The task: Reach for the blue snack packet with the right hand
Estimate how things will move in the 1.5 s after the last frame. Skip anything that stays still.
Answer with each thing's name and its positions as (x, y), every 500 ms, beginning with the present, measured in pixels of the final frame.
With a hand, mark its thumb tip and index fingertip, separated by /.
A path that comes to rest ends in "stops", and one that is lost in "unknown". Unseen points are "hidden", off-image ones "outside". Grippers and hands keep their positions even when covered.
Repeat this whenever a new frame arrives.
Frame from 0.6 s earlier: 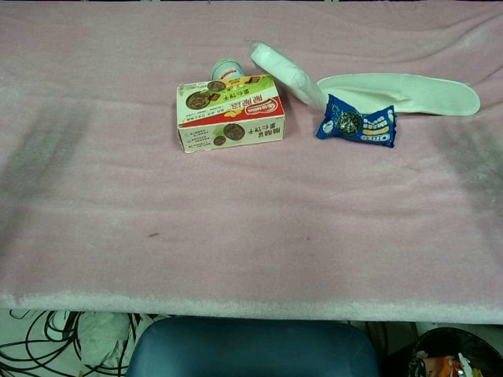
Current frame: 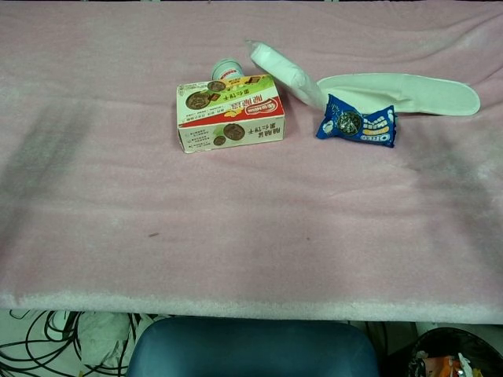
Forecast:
blue Oreo snack packet: (357, 123) (357, 123) (361, 128) (366, 135)
right robot hand: outside (401, 151)/(381, 60) (356, 147)/(343, 92) (353, 143)/(347, 112)

